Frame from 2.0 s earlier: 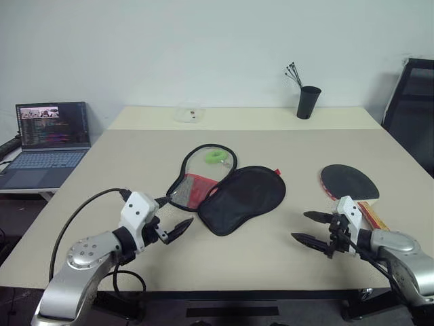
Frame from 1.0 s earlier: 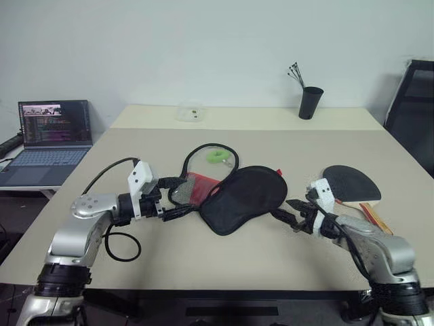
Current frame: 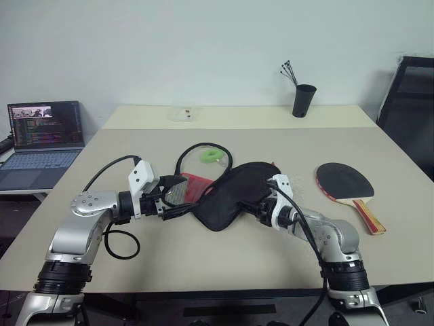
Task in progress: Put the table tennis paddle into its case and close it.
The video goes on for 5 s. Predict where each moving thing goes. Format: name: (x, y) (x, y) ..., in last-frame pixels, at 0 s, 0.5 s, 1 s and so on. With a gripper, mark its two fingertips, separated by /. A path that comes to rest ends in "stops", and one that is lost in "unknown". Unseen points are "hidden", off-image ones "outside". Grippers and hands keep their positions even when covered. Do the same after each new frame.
black and red paddle case: (221, 185) (228, 190) (236, 188) (242, 186) stops
table tennis paddle: (347, 189) (347, 189) (345, 187) (344, 186) (344, 186) (344, 186) (344, 186) (342, 183) (292, 157) (273, 170) (268, 178)
green ring zipper pull: (212, 155) (216, 159) (218, 162) stops
left gripper: (188, 179)/(198, 204) (189, 184)/(201, 211) (190, 186)/(202, 212) (193, 186)/(205, 213) (203, 182)/(214, 209) (213, 179)/(223, 206) (216, 177)/(226, 204) (213, 179)/(224, 206) stops
right gripper: (252, 200)/(237, 203) (261, 208)/(259, 210) (273, 195)/(271, 198) (290, 187)/(285, 192) (320, 193)/(309, 197) (351, 199)/(334, 201) (357, 199)/(338, 202) (353, 197)/(344, 200) (301, 176)/(296, 178) (281, 187)/(275, 189) (276, 191)/(267, 193)

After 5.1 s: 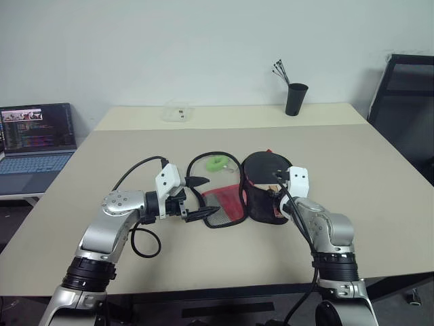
black and red paddle case: (243, 189) (243, 189) (243, 189) (252, 187) (262, 186) (269, 184) (268, 185) (270, 185) (265, 185) (256, 185) (226, 197)
table tennis paddle: (268, 179) (268, 179) (268, 179) (268, 179) (268, 179) (268, 179) (269, 179) (271, 179) (266, 179) (258, 179) (227, 189)
green ring zipper pull: (217, 162) (217, 162) (217, 162) (217, 162) (217, 162) (217, 162) hidden (218, 162) (214, 163) (207, 164) (196, 164)
left gripper: (210, 180)/(221, 208) (199, 182)/(211, 208) (182, 187)/(186, 194) (211, 187)/(212, 189) (242, 179)/(244, 181) (264, 171)/(265, 173) (241, 162)/(242, 164) (213, 167)/(213, 169) (210, 170)/(211, 172) (198, 193)/(199, 195) (193, 219)/(194, 221)
right gripper: (276, 192)/(267, 193) (267, 179)/(245, 187) (280, 166)/(264, 183) (291, 169)/(276, 186) (304, 174)/(287, 190) (314, 178)/(296, 192) (311, 179)/(292, 188) (302, 183)/(283, 187) (288, 187)/(274, 192) (268, 192)/(264, 194) (239, 200)/(237, 202)

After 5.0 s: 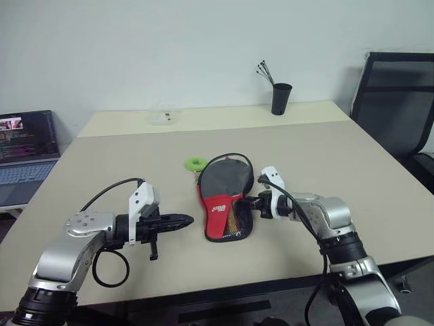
black and red paddle case: (226, 197) (228, 212) (232, 224) (233, 228) stops
table tennis paddle: (227, 189) (229, 203) (234, 213) (235, 217) stops
green ring zipper pull: (196, 164) (197, 172) (198, 178) (199, 181) (199, 181) (199, 181) (198, 181) (198, 180) (196, 179) (204, 171) (213, 163)
left gripper: (193, 219)/(194, 221) (194, 223)/(195, 225) (194, 226)/(195, 228) (191, 219)/(194, 223) (183, 201)/(192, 211) (176, 184)/(189, 198) (177, 175)/(192, 188) (190, 179)/(198, 186) (198, 181)/(201, 183) (207, 172)/(210, 174) (216, 163)/(219, 165)
right gripper: (239, 200)/(237, 202) (240, 217)/(238, 219) (244, 228)/(242, 231) (245, 227)/(241, 232) (244, 213)/(236, 224) (243, 199)/(231, 216) (238, 194)/(224, 213) (236, 193)/(220, 212) (234, 194)/(217, 213) (232, 199)/(216, 217) (229, 204)/(214, 221)

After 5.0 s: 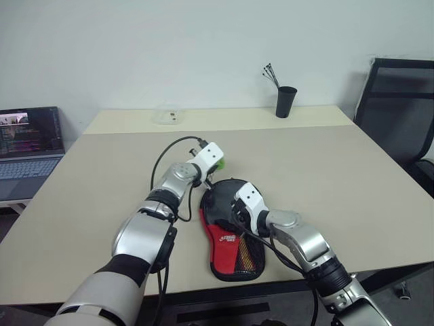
green ring zipper pull: (213, 163) hidden (281, 176) (274, 185) (273, 181) (273, 181) (273, 181) (273, 181) (275, 180) (279, 182) (293, 199)
left gripper: (216, 163)/(219, 165) (248, 161)/(250, 164) (278, 174)/(280, 177) (275, 185)/(279, 191) (239, 147)/(254, 159) (223, 162)/(235, 169) (233, 185)/(245, 204) (236, 187)/(246, 206) (240, 190)/(249, 209) (249, 193)/(258, 215) (253, 195)/(261, 217)
right gripper: (229, 204)/(214, 221) (230, 209)/(214, 225) (230, 209)/(214, 226) (228, 209)/(212, 226) (229, 211)/(213, 230) (255, 196)/(239, 214) (279, 172)/(262, 183) (276, 171)/(262, 179) (272, 178)/(265, 184) (275, 183)/(271, 186) (289, 201)/(285, 204)

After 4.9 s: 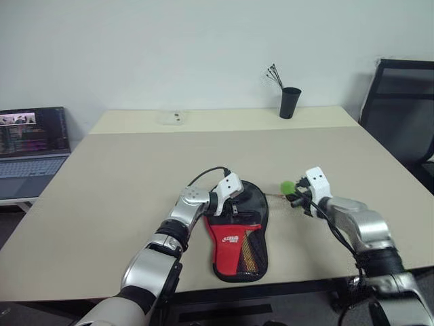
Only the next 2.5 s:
green ring zipper pull: (293, 192) (292, 228) (293, 260) (289, 295) (278, 297) (267, 299)
left gripper: (252, 195)/(260, 217) (259, 196)/(267, 218) (262, 197)/(271, 219) (263, 197)/(271, 219) (244, 189)/(254, 211) (226, 181)/(237, 202)
right gripper: (289, 194)/(285, 197) (288, 230)/(285, 233) (289, 263)/(286, 267) (285, 299)/(283, 305) (281, 249)/(276, 259) (276, 199)/(269, 213)

